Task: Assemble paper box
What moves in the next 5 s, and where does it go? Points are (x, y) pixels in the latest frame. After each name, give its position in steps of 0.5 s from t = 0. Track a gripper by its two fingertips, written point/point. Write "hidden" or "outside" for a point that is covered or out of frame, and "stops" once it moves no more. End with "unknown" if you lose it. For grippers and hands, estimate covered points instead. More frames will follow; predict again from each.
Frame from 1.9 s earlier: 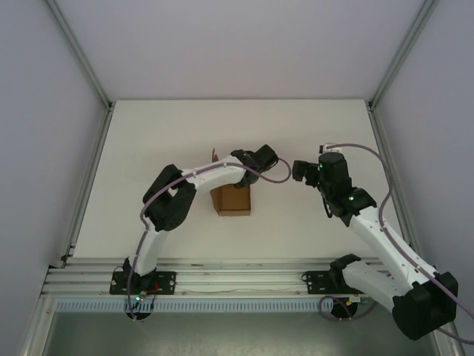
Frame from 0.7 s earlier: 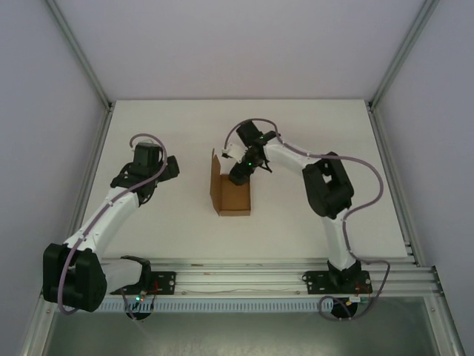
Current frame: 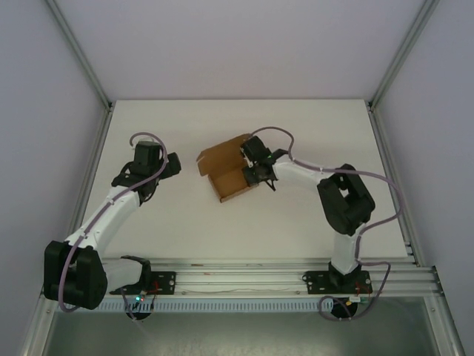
brown cardboard box: (230, 168) (233, 171) (233, 170) (234, 170) (235, 168) (235, 162) (236, 157) (235, 164) (235, 170) (234, 176) (230, 175)
robot's left gripper: (148, 166)/(174, 159) (159, 162)/(184, 158) (189, 143)/(209, 155) (208, 145)/(217, 156) (214, 152)/(214, 152) (217, 139)/(217, 139) (216, 142)/(216, 142) (219, 153)/(219, 153) (208, 153)/(226, 153) (190, 137)/(214, 131) (203, 169)/(220, 165)
robot's right gripper: (248, 173)/(248, 173) (245, 185)/(255, 183) (246, 158)/(269, 145) (248, 158)/(258, 146) (254, 155)/(254, 155) (251, 146)/(251, 145) (246, 143)/(246, 143) (249, 154)/(249, 154) (251, 160)/(251, 160) (249, 164)/(251, 163) (246, 173)/(251, 170)

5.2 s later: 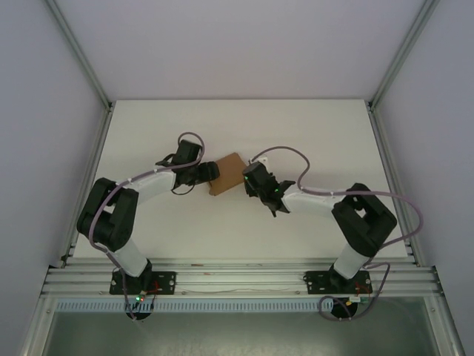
brown cardboard box: (228, 174) (230, 174) (231, 174) (229, 177) (228, 177) (231, 172) (234, 167) (238, 161) (239, 162) (240, 163) (243, 172)
robot's left gripper: (204, 175)/(218, 172) (209, 175)/(220, 172) (211, 172)/(217, 170) (210, 172)/(212, 171) (208, 173)/(210, 172) (206, 173)/(210, 171) (207, 140)/(225, 154) (220, 157)/(229, 184) (220, 157)/(226, 174) (222, 160)/(225, 171) (225, 171)/(227, 181)
robot's right gripper: (246, 180)/(257, 176) (254, 178)/(278, 172) (250, 156)/(271, 157) (239, 162)/(256, 166) (232, 167)/(247, 172) (230, 167)/(236, 171) (240, 159)/(245, 165) (242, 152)/(247, 160) (243, 153)/(248, 162) (241, 150)/(250, 168) (275, 132)/(295, 139)

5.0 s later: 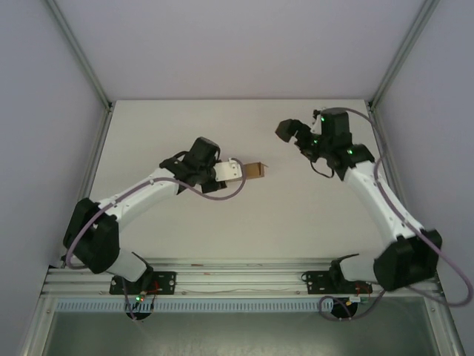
brown cardboard box: (243, 172) (244, 185) stops
robot's left gripper: (225, 171)/(227, 181) (230, 182)/(231, 192) (232, 182)/(233, 193) (232, 182)/(234, 193) (232, 182)/(234, 193) (233, 180)/(235, 191) (230, 169)/(238, 192) (214, 173)/(225, 184) (221, 178)/(222, 178) stops
robot's right gripper: (275, 132)/(295, 139) (264, 164)/(278, 153) (261, 172)/(271, 162) (262, 168)/(264, 166) (262, 166)/(262, 166) (263, 168)/(263, 168) (263, 169)/(264, 169) (261, 171)/(261, 171) stops

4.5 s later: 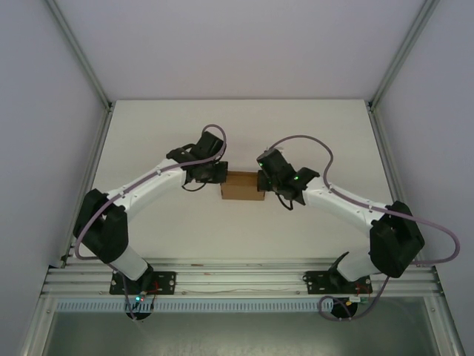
robot's left gripper: (223, 175)/(224, 175) (224, 176)/(225, 177) (226, 177)/(226, 178) (228, 180)/(228, 180) (228, 180)/(229, 180) (219, 180)/(236, 185) (217, 177)/(229, 177) (228, 182)/(229, 182) (227, 180)/(234, 182) (204, 155)/(229, 158) (219, 181)/(234, 184)
robot's right gripper: (262, 175)/(262, 175) (261, 174)/(261, 174) (262, 178)/(263, 178) (255, 183)/(267, 179) (263, 171)/(275, 169) (260, 175)/(268, 175) (261, 175)/(268, 175) (264, 178)/(266, 178) (262, 178)/(270, 177) (256, 163)/(277, 157) (270, 180)/(285, 179)

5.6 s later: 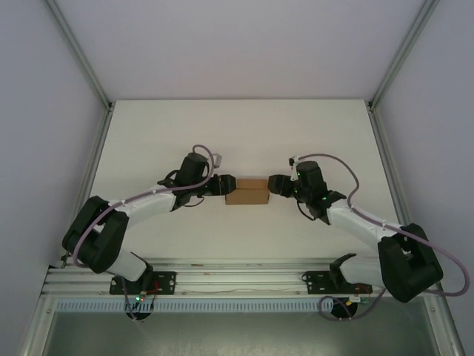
brown cardboard box: (247, 191) (246, 190) (245, 190) (249, 193) (249, 194) (249, 194) (249, 184) (251, 173) stops
robot's left gripper: (228, 184)/(239, 184) (227, 183)/(238, 183) (226, 183)/(236, 182) (228, 185)/(238, 185) (215, 172)/(236, 175) (168, 176)/(194, 172) (164, 182)/(191, 177) (159, 180)/(185, 175) (158, 182)/(185, 177) (158, 182)/(185, 177) (143, 174)/(169, 165)
robot's right gripper: (267, 181)/(280, 178) (266, 182)/(276, 180) (265, 182)/(271, 181) (270, 175)/(286, 176) (253, 174)/(275, 161) (248, 196)/(251, 173) (249, 193)/(249, 176) (247, 173)/(248, 164) (246, 173)/(244, 164) (254, 198)/(253, 172) (288, 161)/(314, 147)

